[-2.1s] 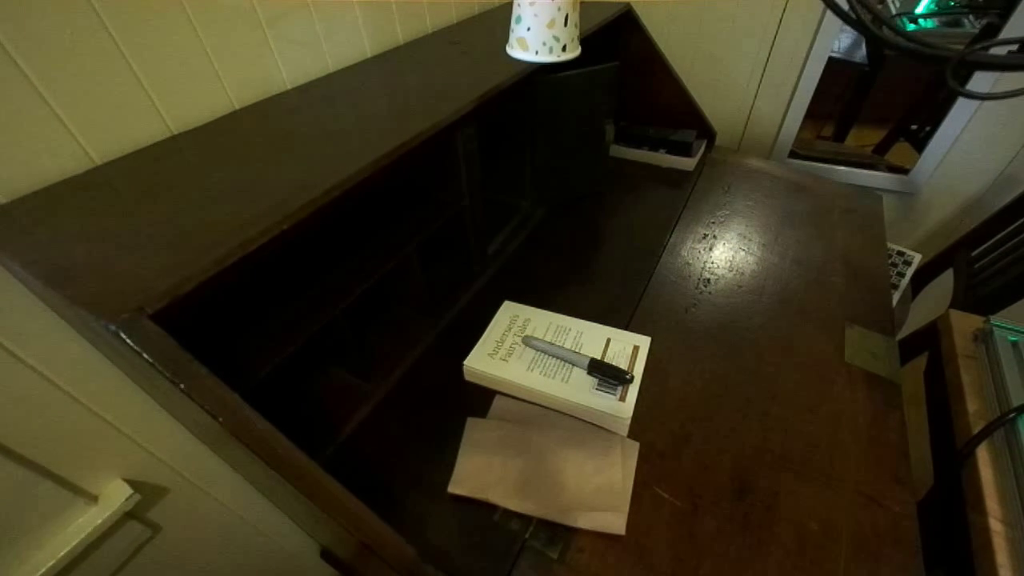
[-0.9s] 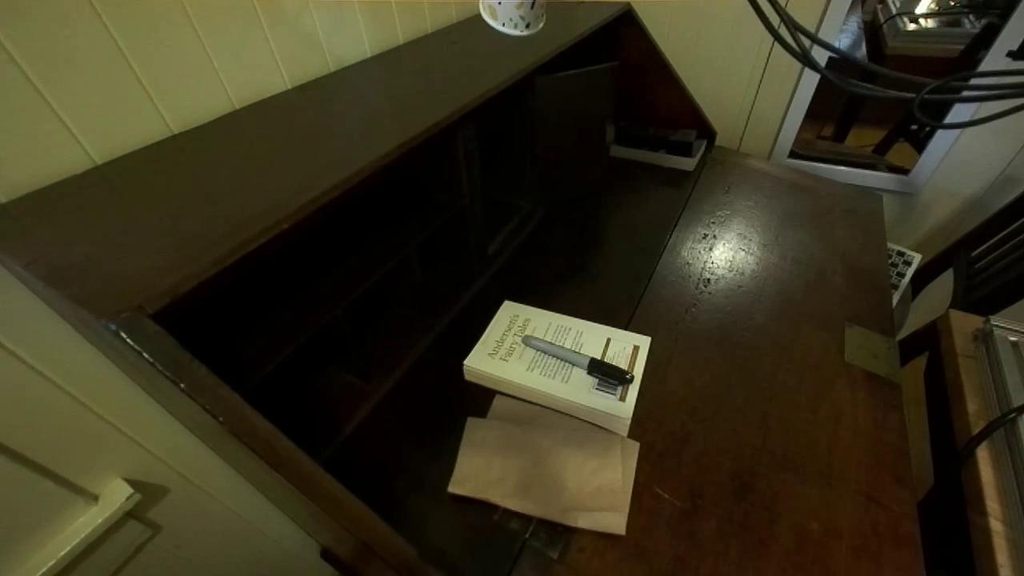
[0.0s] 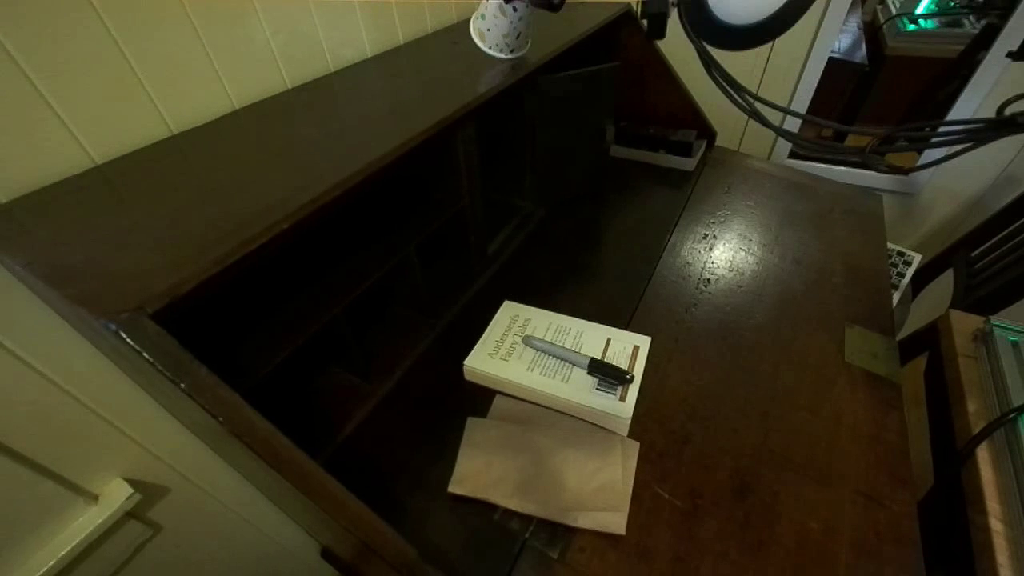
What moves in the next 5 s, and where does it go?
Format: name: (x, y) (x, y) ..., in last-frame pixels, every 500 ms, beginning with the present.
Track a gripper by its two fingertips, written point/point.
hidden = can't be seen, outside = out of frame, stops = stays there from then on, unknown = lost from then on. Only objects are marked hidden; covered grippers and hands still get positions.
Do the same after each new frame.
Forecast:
speckled paper cup: (502, 22) (476, 26) (435, 29) (435, 29) (462, 27) (474, 26) (470, 27) (456, 28) (448, 29) (463, 27) (442, 29)
gripper: outside outside/(473, 2) (467, 22)/(456, 53) (473, 10)/(454, 53) outside/(470, 16) outside outside outside outside outside outside

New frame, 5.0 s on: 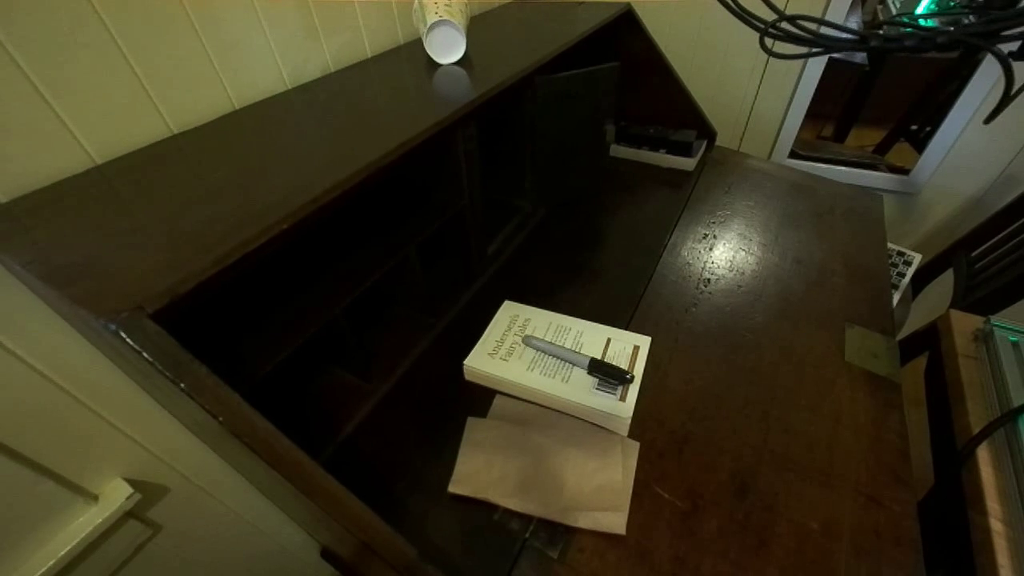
gripper: outside outside outside outside outside outside outside outside outside (460, 6)/outside (456, 12)/(452, 5)

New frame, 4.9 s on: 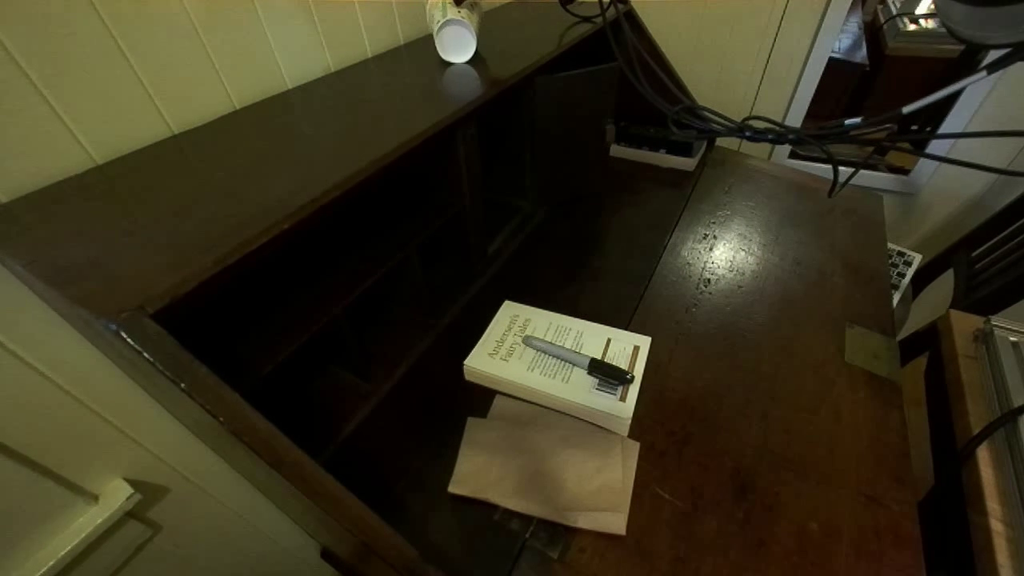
gripper: (459, 11)/(454, 3) (449, 4)/outside (448, 2)/(448, 2) outside outside outside outside outside outside outside outside

